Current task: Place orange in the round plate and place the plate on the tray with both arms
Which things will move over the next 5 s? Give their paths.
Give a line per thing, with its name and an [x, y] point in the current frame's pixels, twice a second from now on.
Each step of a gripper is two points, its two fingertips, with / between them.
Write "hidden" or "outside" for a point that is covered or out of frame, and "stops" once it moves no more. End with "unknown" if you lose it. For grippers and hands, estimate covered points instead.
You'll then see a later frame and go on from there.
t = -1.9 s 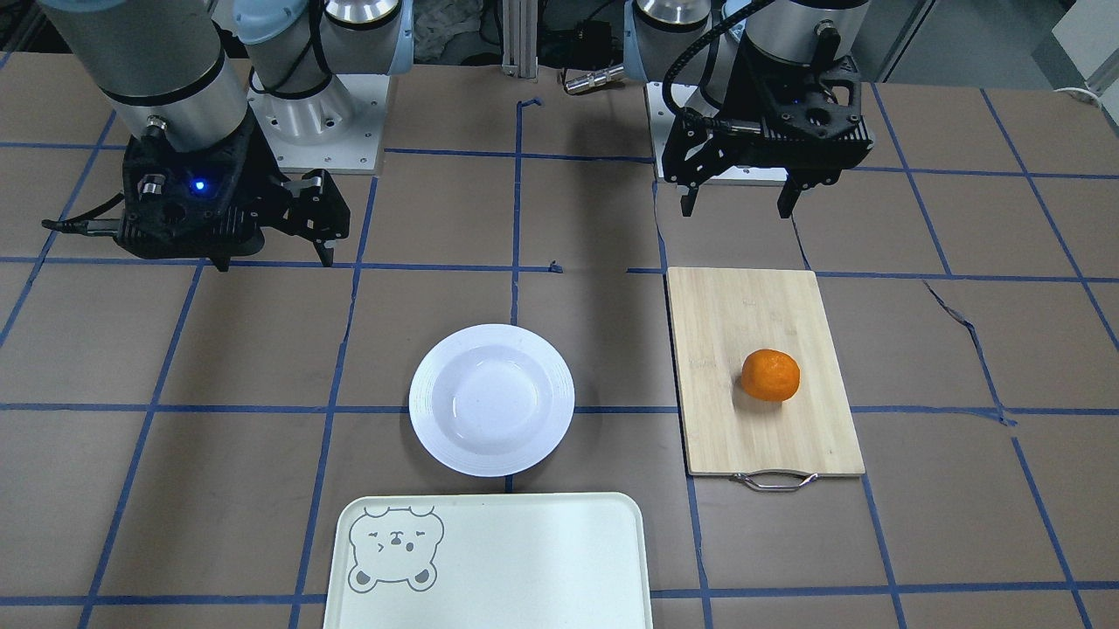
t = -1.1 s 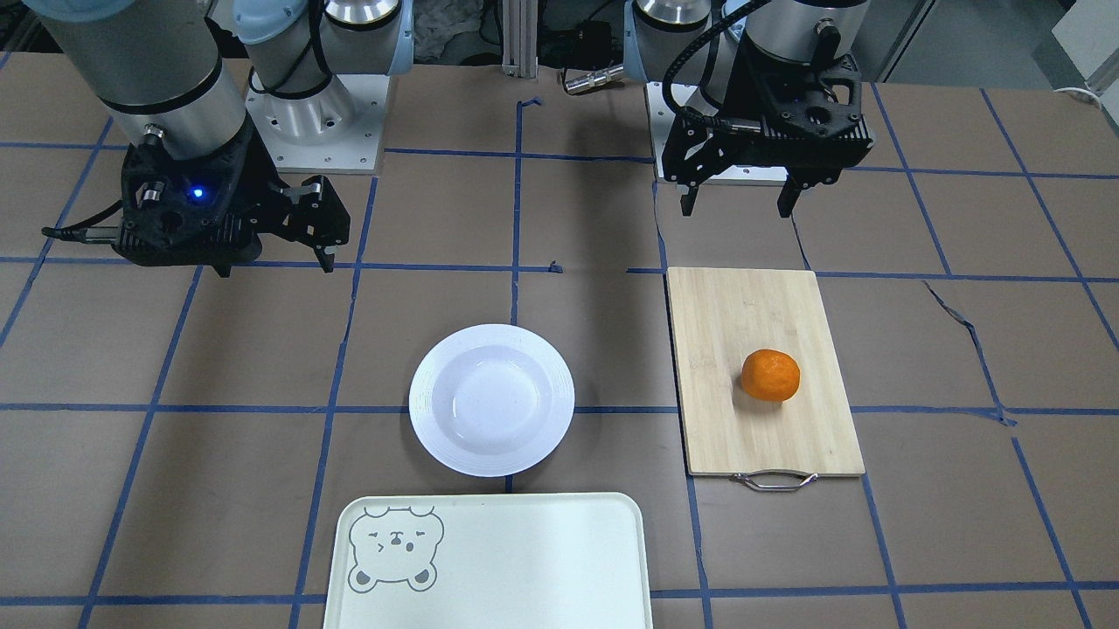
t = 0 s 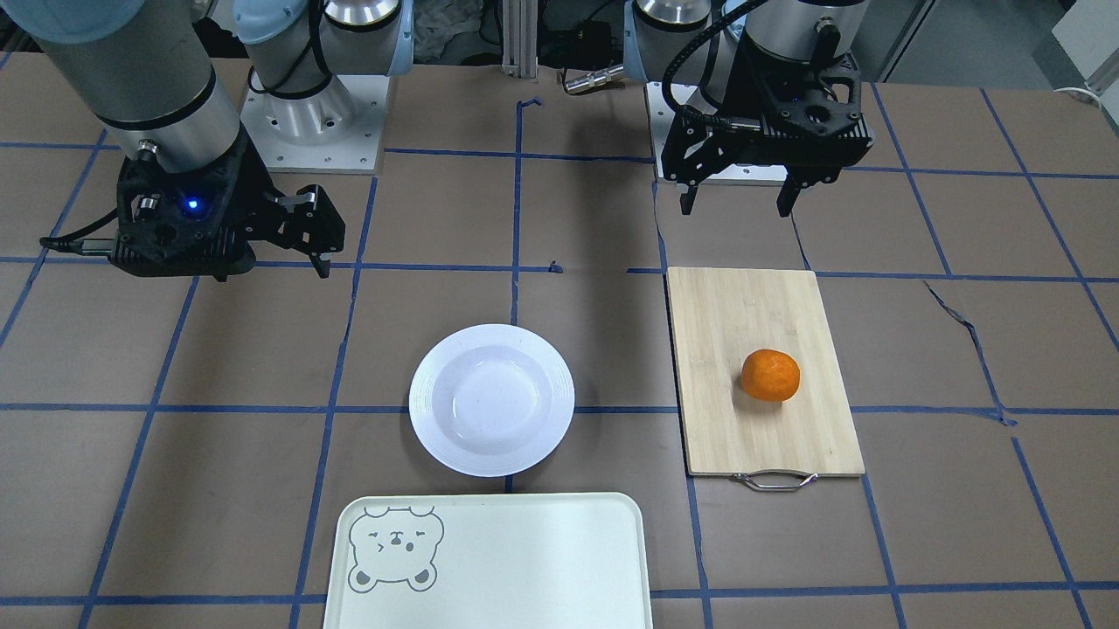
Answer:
orange: [769, 376] [769, 376] [769, 376] [769, 376] [769, 376] [766, 381] [763, 387] [716, 390] [591, 386] [507, 386] [489, 388]
robot's left gripper: [777, 211]/[689, 210] [781, 211]/[693, 210] [823, 242]/[740, 247] [835, 311]/[763, 312] [804, 367]/[740, 363] [796, 384]/[738, 376] [790, 386]/[743, 380] [755, 402]/[706, 400] [615, 389]/[565, 397] [525, 386]/[478, 396] [528, 385]/[471, 397]

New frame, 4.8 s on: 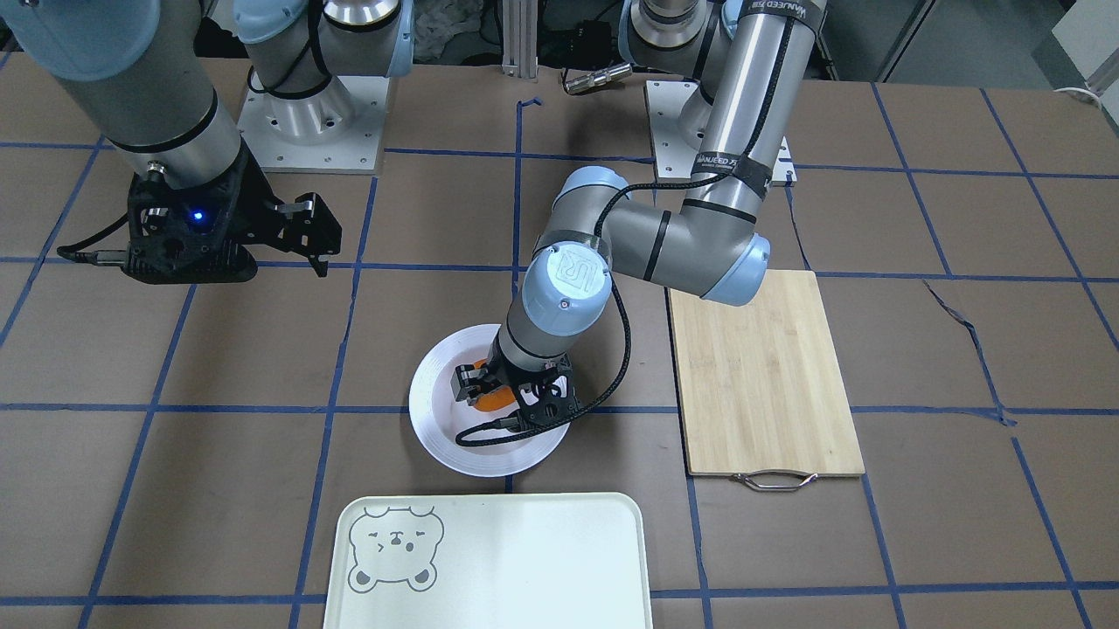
robot's left gripper: [523, 386]/[474, 397] [552, 384]/[488, 394] [646, 308]/[572, 313] [712, 225]/[629, 223] [759, 218]/[673, 209] [787, 219]/[699, 211] [793, 216]/[705, 209] [802, 216]/[713, 210] [809, 216]/[722, 211] stops
robot's right gripper: [319, 271]/[231, 273] [312, 260]/[223, 262] [313, 257]/[222, 254] [372, 295]/[296, 296] [408, 336]/[351, 336] [435, 358]/[395, 364] [430, 374]/[399, 387] [420, 383]/[392, 400] [426, 384]/[402, 406] [441, 379]/[419, 400] [460, 372]/[438, 392]

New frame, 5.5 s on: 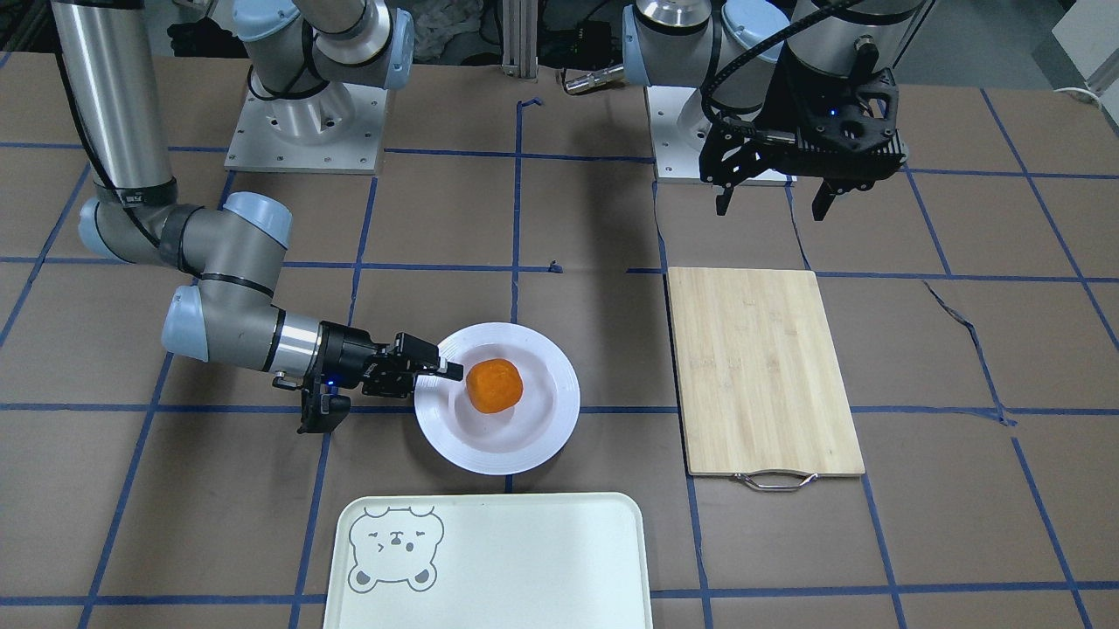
orange: [493, 386] [503, 385] [512, 394] [520, 421] [528, 452] [527, 507] [527, 562] [517, 575] [501, 565] [488, 556] [488, 556]
white round plate: [497, 398] [502, 397] [503, 406] [496, 433] [490, 462] [490, 512] [490, 562] [490, 579] stops
robot's right gripper: [459, 378]/[448, 386] [456, 379]/[450, 384] [452, 379]/[450, 381] [443, 395]/[441, 396] [419, 487]/[417, 487] [415, 560]/[414, 560] [428, 567]/[426, 566] [433, 564]/[424, 561] [393, 585]/[361, 578] [332, 545]/[280, 533] [321, 380]/[242, 370]

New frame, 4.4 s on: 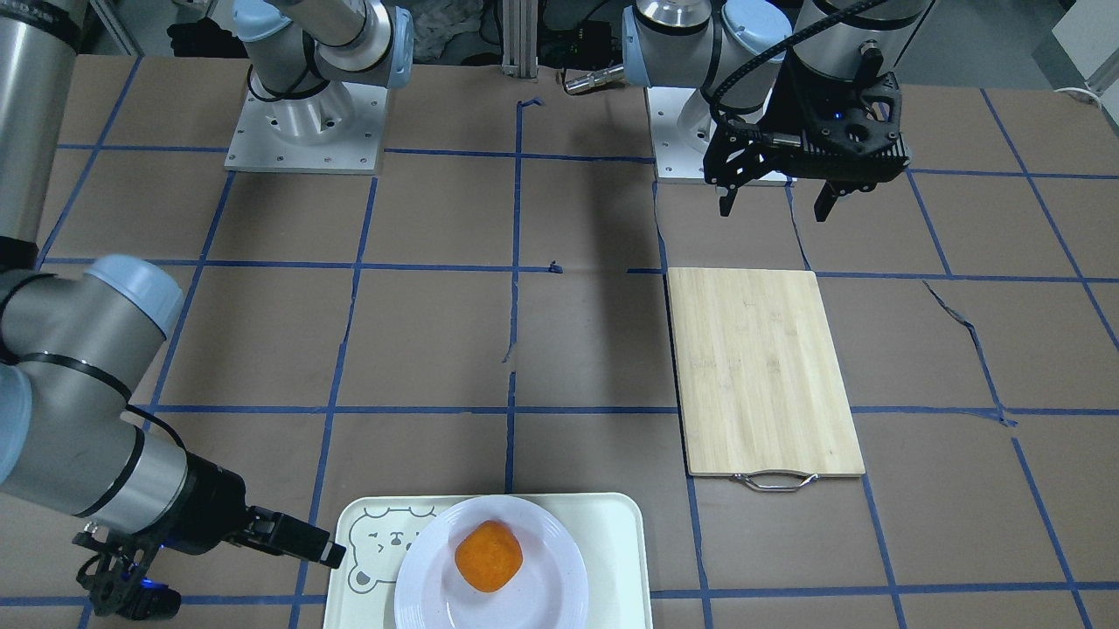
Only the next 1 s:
robot's right gripper: [340, 558]/[291, 547] [323, 402]/[248, 392] [305, 276]/[216, 265]

